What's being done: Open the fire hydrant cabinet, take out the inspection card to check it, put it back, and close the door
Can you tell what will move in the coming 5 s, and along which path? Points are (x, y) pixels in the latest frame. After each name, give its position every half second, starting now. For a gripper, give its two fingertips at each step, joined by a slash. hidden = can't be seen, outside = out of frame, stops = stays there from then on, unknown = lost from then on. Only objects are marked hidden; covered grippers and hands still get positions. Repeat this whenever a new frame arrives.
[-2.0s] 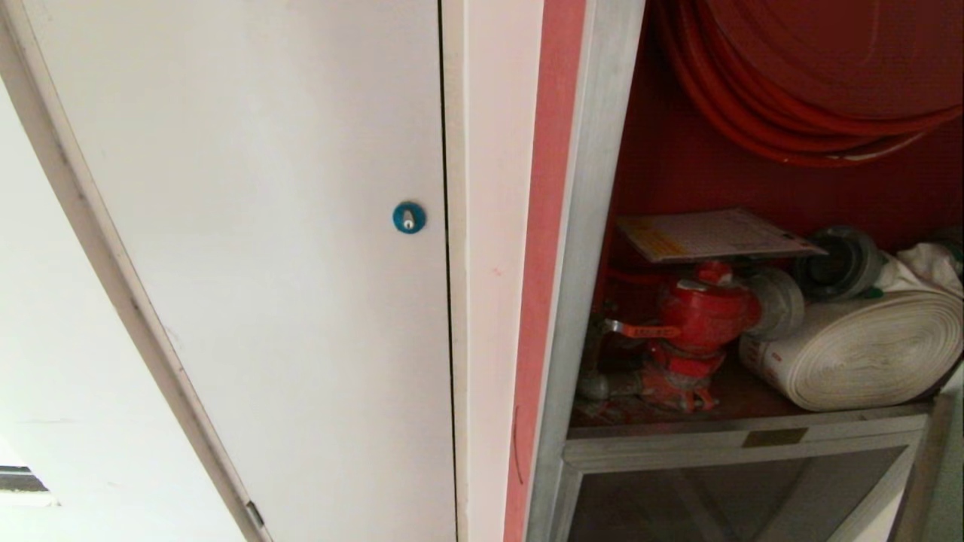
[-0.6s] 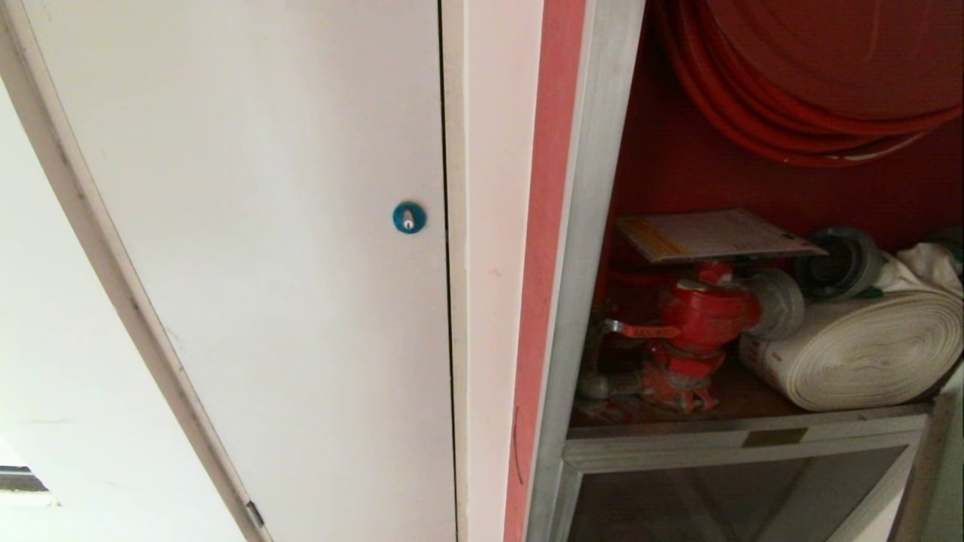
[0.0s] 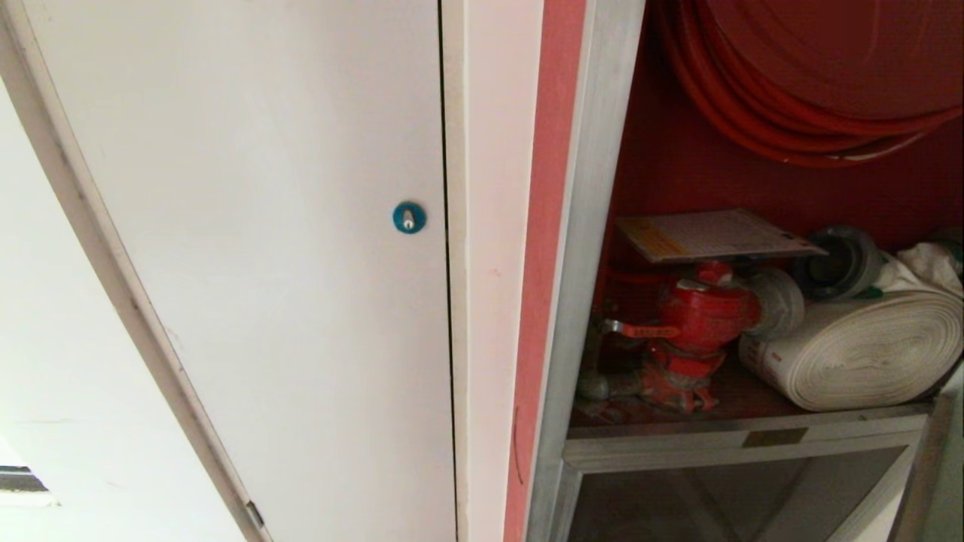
metal-framed glass cabinet door: (940, 470) (904, 403) (853, 294) (814, 205) (807, 200) (801, 196) stops
inspection card in plastic sleeve: (712, 235) (683, 216) (655, 196) (636, 185) (633, 183) stops
robot's right gripper: outside outside outside outside outside outside outside (913, 310)/(914, 309) (705, 184)/(706, 185) (687, 166)/(689, 166) (691, 140)/(693, 141)

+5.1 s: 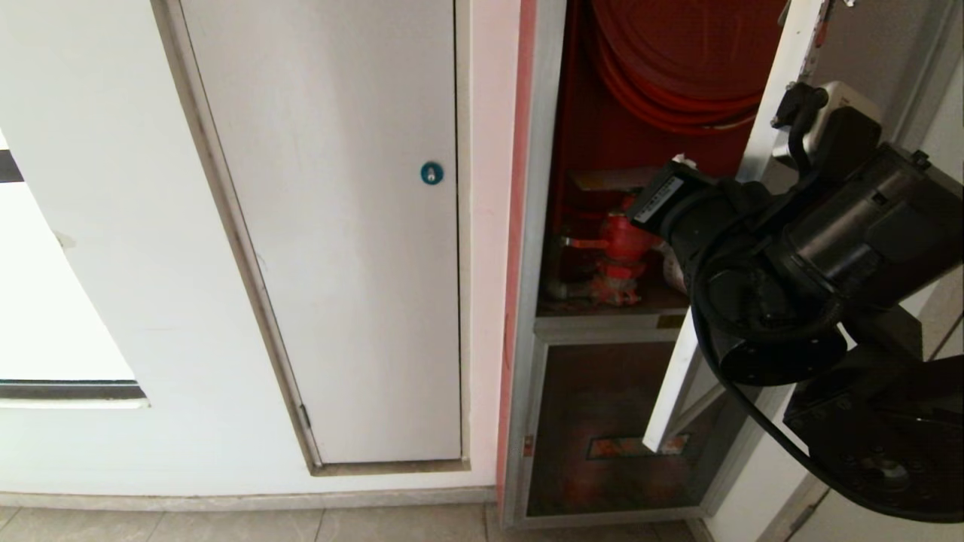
metal-framed glass cabinet door: (797, 193) (802, 194) (806, 196) (814, 200) (835, 212) (855, 225) (880, 248) (896, 270) (905, 273) (911, 269) (917, 265)
robot's right gripper: (692, 137)/(693, 138) (715, 116)/(717, 117) (728, 120)/(730, 121) (746, 114)/(748, 115) (783, 108)/(785, 109) (833, 117)/(835, 118) (904, 125)/(907, 126) outside outside outside outside

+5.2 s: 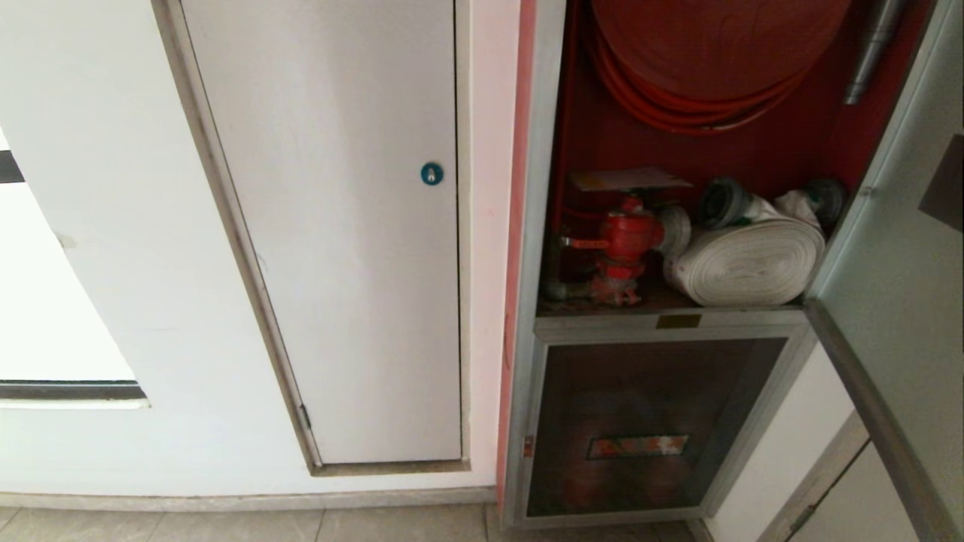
metal-framed glass cabinet door: (919, 263) (922, 251) (924, 241) (926, 234) stops

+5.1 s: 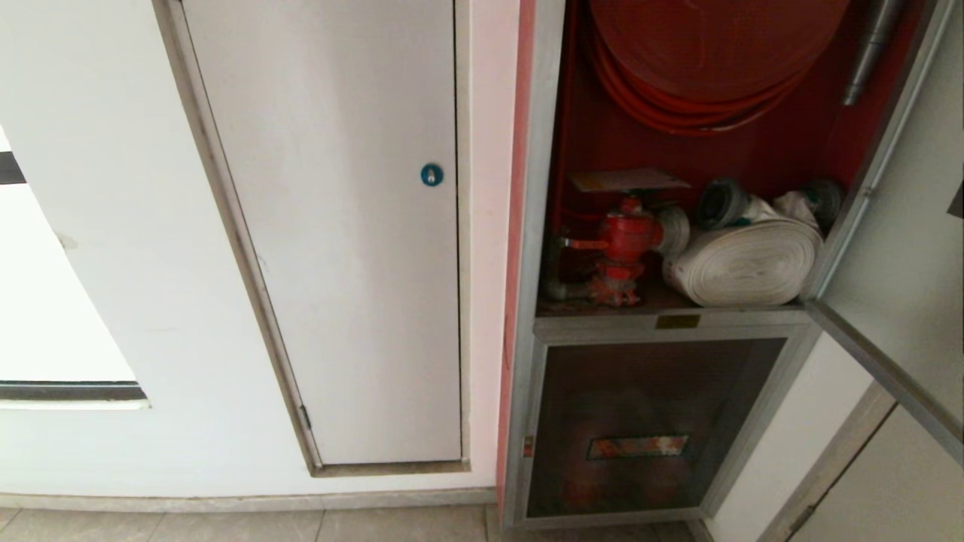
metal-framed glass cabinet door: (926, 230) (926, 230) (926, 230) (933, 255) (946, 312) (955, 368) hidden hidden hidden hidden hidden
inspection card in plastic sleeve: (628, 179) (628, 179) (628, 179) (640, 186) (666, 202) (701, 224) (755, 257) (798, 280) (809, 285) stops

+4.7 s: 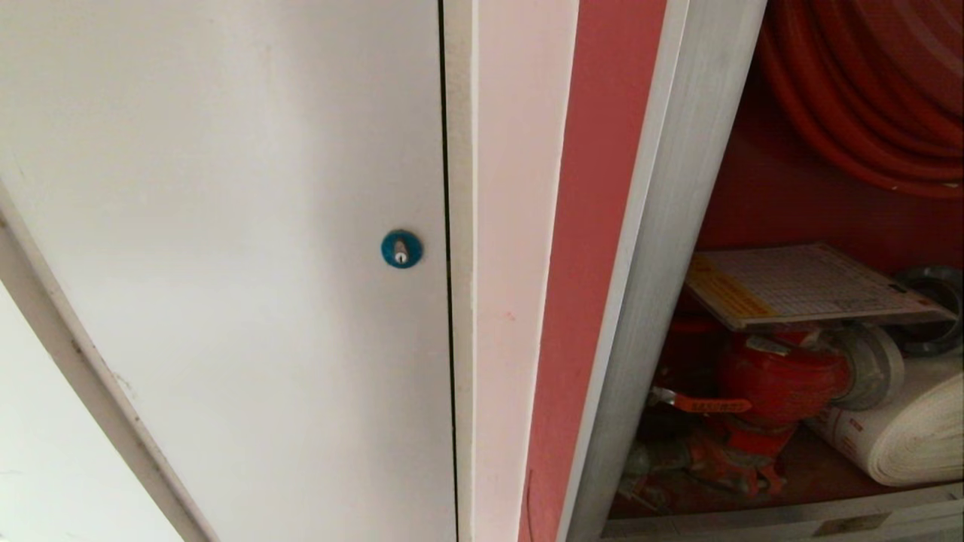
robot's right gripper: outside outside outside (895, 359)/(895, 361) (847, 332)/(851, 363) (823, 264)/(835, 343) (767, 232)/(784, 321) (759, 220)/(780, 313) (756, 219)/(779, 312) (757, 247)/(770, 292) (765, 277)/(766, 279)

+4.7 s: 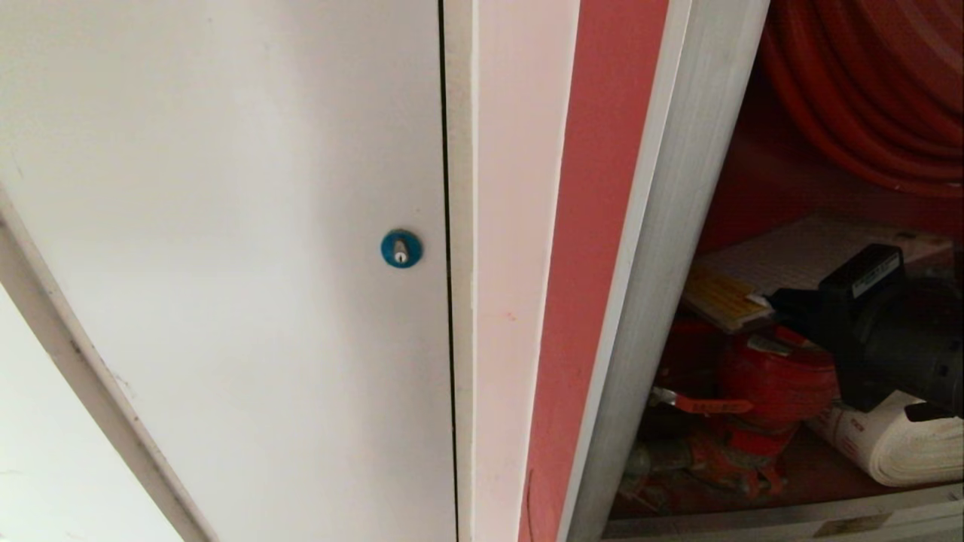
inspection card in plastic sleeve: (815, 269) (823, 278) (880, 288) (942, 419) (940, 434) (876, 352) (764, 265) (669, 244) (620, 241) (603, 262) (599, 314)
robot's right gripper: (762, 272)/(763, 274) (775, 277)/(776, 279) (876, 303)/(876, 305) (845, 354)/(843, 354) outside outside (807, 440)/(804, 435) (715, 417)/(713, 412) (691, 437)/(689, 432) (693, 460)/(690, 454) (682, 513)/(680, 508)

